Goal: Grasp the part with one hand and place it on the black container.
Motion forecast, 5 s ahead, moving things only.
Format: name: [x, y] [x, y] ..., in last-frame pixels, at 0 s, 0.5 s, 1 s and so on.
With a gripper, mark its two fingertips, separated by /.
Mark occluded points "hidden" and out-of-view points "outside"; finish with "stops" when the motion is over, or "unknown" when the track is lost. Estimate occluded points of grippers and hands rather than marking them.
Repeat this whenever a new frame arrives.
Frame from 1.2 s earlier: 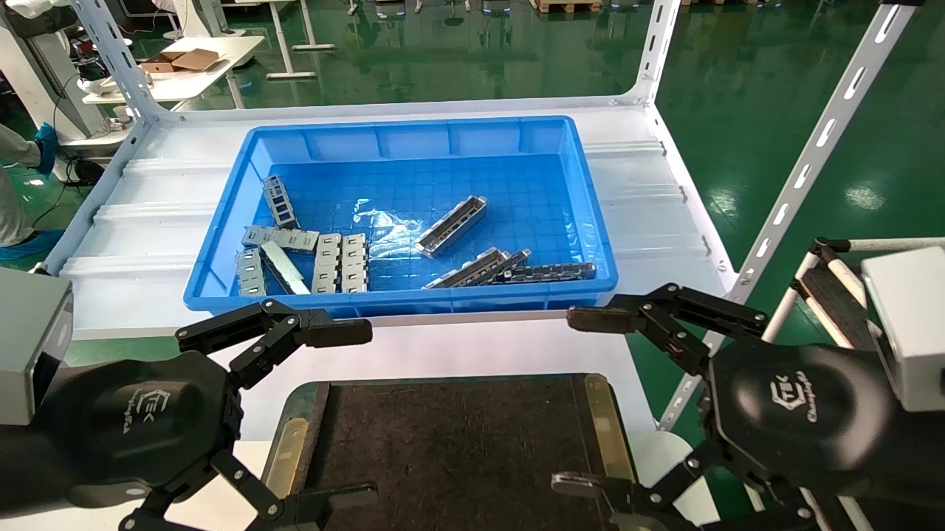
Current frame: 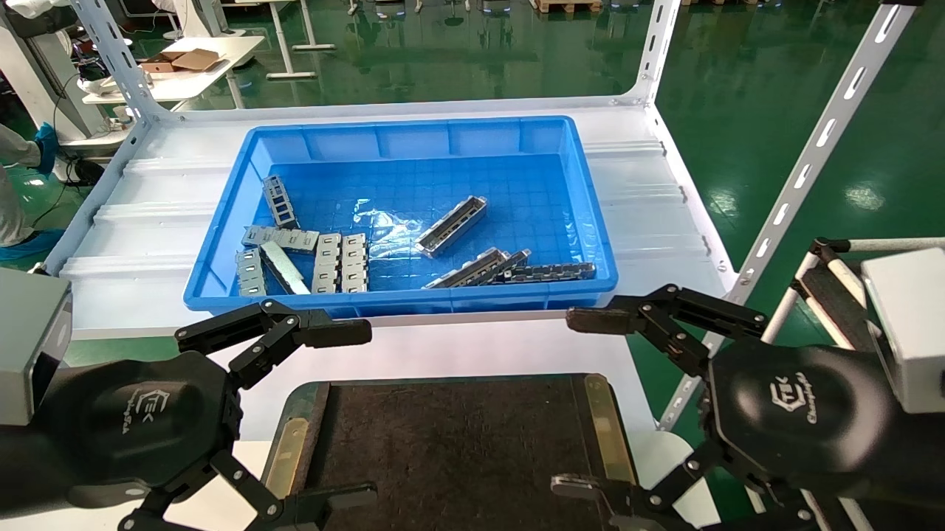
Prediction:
gray metal part: [452, 226] [452, 226] [452, 226] [452, 226] [452, 226] [452, 226] [452, 226] [453, 226] [457, 223] [478, 208] [503, 222]
robot's left gripper: [315, 476]/[324, 339] [337, 431]/[336, 309] [392, 333]/[373, 245] [437, 250]/[406, 190] [461, 222]/[426, 179] [467, 222]/[430, 185] [454, 228]/[417, 195] [448, 236]/[419, 211] [444, 234]/[430, 222] [454, 211]/[445, 202] [475, 217]/[467, 205]
robot's right gripper: [573, 464]/[580, 336] [573, 464]/[580, 336] [573, 464]/[580, 335] [573, 464]/[580, 335] [573, 464]/[580, 335] [573, 464]/[580, 335] [572, 462]/[579, 336] [564, 448]/[570, 345] [553, 417]/[557, 367] [551, 398]/[552, 384] [551, 394]/[551, 387]

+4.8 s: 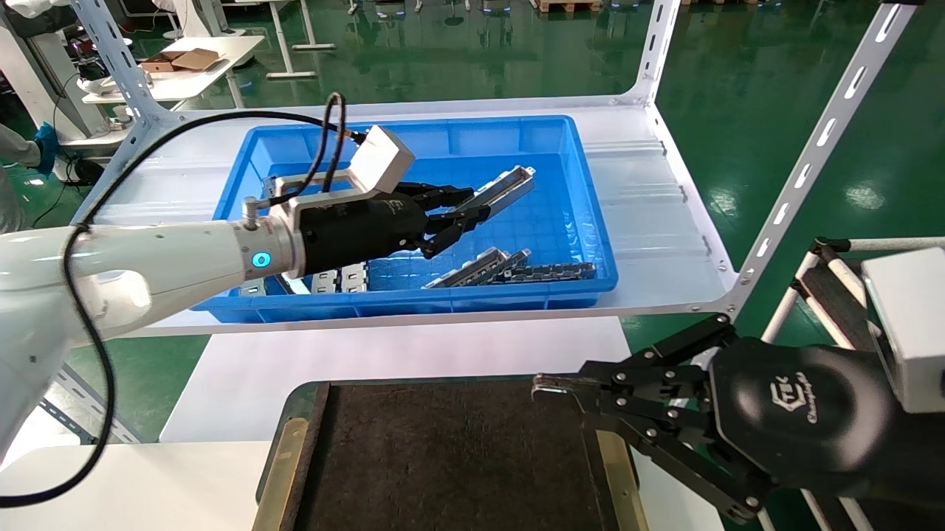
gray metal part: [490, 199] [521, 257] [554, 450] [508, 463] [490, 449] [483, 425] stops
robot's left gripper: [468, 206]/[459, 196] [490, 267]/[483, 254] [510, 438]/[504, 422] [487, 480]/[478, 471] [478, 462]/[467, 458] [476, 437]/[465, 436] [473, 435]/[462, 435] [471, 439]/[459, 440] [478, 430]/[456, 431] [490, 423]/[451, 416] [488, 462]/[445, 434]
robot's right gripper: [551, 394]/[551, 387] [551, 394]/[551, 387] [551, 394]/[551, 387] [551, 394]/[551, 387] [551, 394]/[551, 387] [551, 394]/[551, 387] [551, 394]/[551, 387] [551, 395]/[552, 387] [551, 408]/[554, 374] [559, 438]/[565, 352] [571, 459]/[577, 338]

